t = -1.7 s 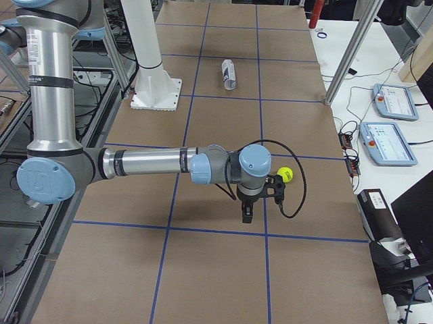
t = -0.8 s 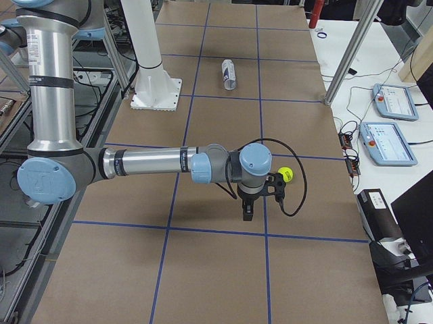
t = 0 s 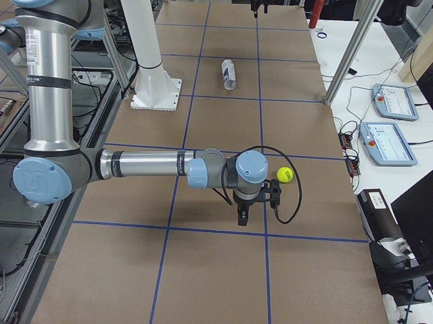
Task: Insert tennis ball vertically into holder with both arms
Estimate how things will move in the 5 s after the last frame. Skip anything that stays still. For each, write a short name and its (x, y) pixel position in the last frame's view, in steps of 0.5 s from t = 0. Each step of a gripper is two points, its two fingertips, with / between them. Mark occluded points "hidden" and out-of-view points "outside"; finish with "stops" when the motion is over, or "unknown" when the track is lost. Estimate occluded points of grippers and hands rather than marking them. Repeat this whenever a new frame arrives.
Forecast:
robot's left gripper: (264, 12)/(255, 17) (258, 34)/(247, 36) (250, 52)/(237, 54) (241, 68)/(226, 70) (241, 74)/(226, 76) (243, 76)/(228, 77) (240, 78)/(226, 79) (239, 80)/(225, 81) (238, 81)/(224, 82) (237, 83)/(222, 83) (237, 85)/(223, 86)

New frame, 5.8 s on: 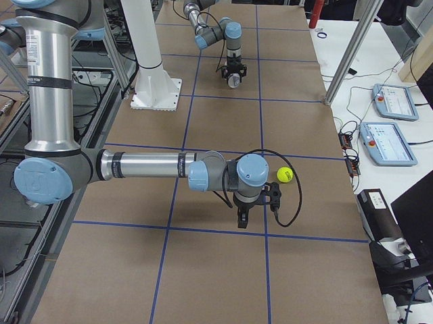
clear tennis ball can: (233, 74) (238, 72) (245, 70) (251, 71) (251, 72) (250, 72) (249, 73) (248, 74) (248, 75) stops
robot's left gripper: (239, 83)/(227, 84) (245, 74)/(233, 76) (257, 68)/(245, 73) (262, 58)/(251, 63) (260, 55)/(249, 59) (259, 58)/(248, 62) (258, 57)/(247, 60) (257, 58)/(247, 61) (257, 59)/(246, 63) stops
robot's right gripper: (242, 199)/(241, 222) (244, 196)/(243, 220) (245, 195)/(245, 218) (246, 194)/(246, 217) stops

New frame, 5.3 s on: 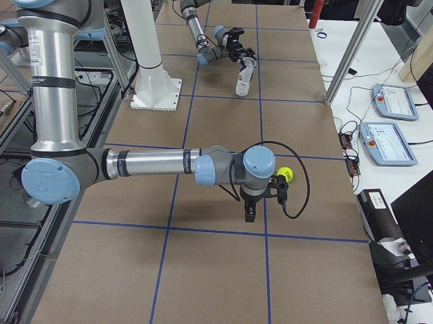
robot's left gripper: (254, 61)/(244, 64) (254, 61)/(243, 64) (254, 61)/(243, 64) (254, 60)/(242, 64) (254, 60)/(242, 63) (255, 56)/(242, 59) (254, 46)/(240, 50) (246, 40)/(233, 44) (245, 43)/(233, 47) (241, 54)/(228, 57) (238, 61)/(225, 64)
robot's right gripper: (248, 193)/(248, 217) (248, 194)/(248, 217) (248, 194)/(248, 217) (249, 193)/(249, 216) (250, 192)/(251, 216) (252, 191)/(252, 214) (252, 189)/(253, 213) (255, 179)/(258, 201) (254, 169)/(258, 188) (248, 167)/(252, 185) (245, 164)/(247, 182)

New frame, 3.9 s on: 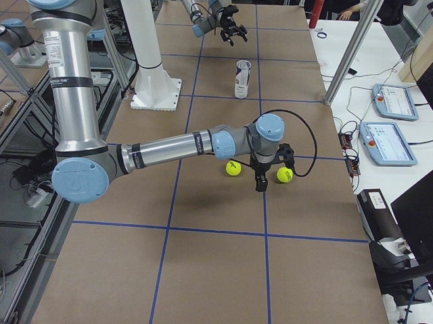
yellow tennis ball: (233, 168) (233, 168) (233, 168) (233, 168) (233, 168) (233, 168) (234, 166) (235, 163) (237, 159) (243, 152) (249, 144)
robot's left gripper: (245, 41)/(233, 45) (243, 50)/(231, 54) (238, 60)/(225, 63) (238, 62)/(226, 65) (238, 62)/(226, 65) (238, 62)/(225, 65) (238, 62)/(226, 64) (238, 62)/(226, 64) (238, 63)/(226, 66) (240, 70)/(228, 73) (241, 74)/(229, 77)
robot's right gripper: (256, 169)/(260, 189) (249, 167)/(253, 185) (245, 165)/(248, 183) (243, 159)/(246, 176) (240, 156)/(243, 173) (235, 159)/(238, 175) (234, 160)/(237, 176) (234, 162)/(236, 173) (240, 150)/(242, 162) (249, 140)/(252, 153) (253, 134)/(256, 146)

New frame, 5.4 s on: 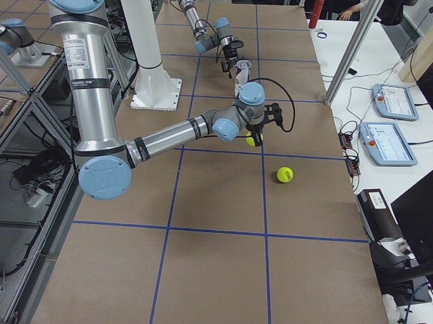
yellow tennis ball: (254, 138) (254, 138) (255, 137) (255, 137) (255, 137) (255, 136) (256, 133) (257, 129) (260, 111) (263, 93) (262, 77)
robot's left gripper: (243, 75)/(231, 79) (243, 76)/(230, 80) (242, 79)/(230, 83) (243, 79)/(231, 84) (245, 80)/(233, 85) (246, 80)/(234, 85) (247, 82)/(236, 87) (249, 83)/(238, 89) stops
robot's right gripper: (254, 132)/(257, 144) (255, 131)/(258, 143) (256, 130)/(259, 142) (256, 130)/(259, 142) (256, 130)/(259, 142) (256, 128)/(259, 141) (256, 126)/(260, 139) (256, 123)/(260, 135) (261, 109)/(265, 121) (264, 87)/(268, 99) (264, 74)/(267, 86)

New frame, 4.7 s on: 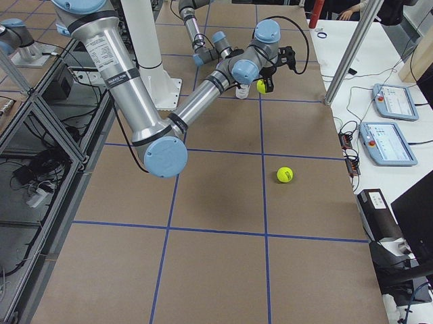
yellow tennis ball: (264, 86) (261, 71) (258, 60) (255, 58) (253, 55) (251, 57) (248, 71) (246, 83) (246, 88) (245, 92) (245, 92)
robot's right gripper: (265, 80)/(268, 92) (263, 67)/(265, 79) (258, 52)/(260, 63) (256, 47)/(258, 58) (253, 49)/(255, 60) (252, 52)/(253, 62) (251, 53)/(252, 63) (249, 51)/(251, 64) stops

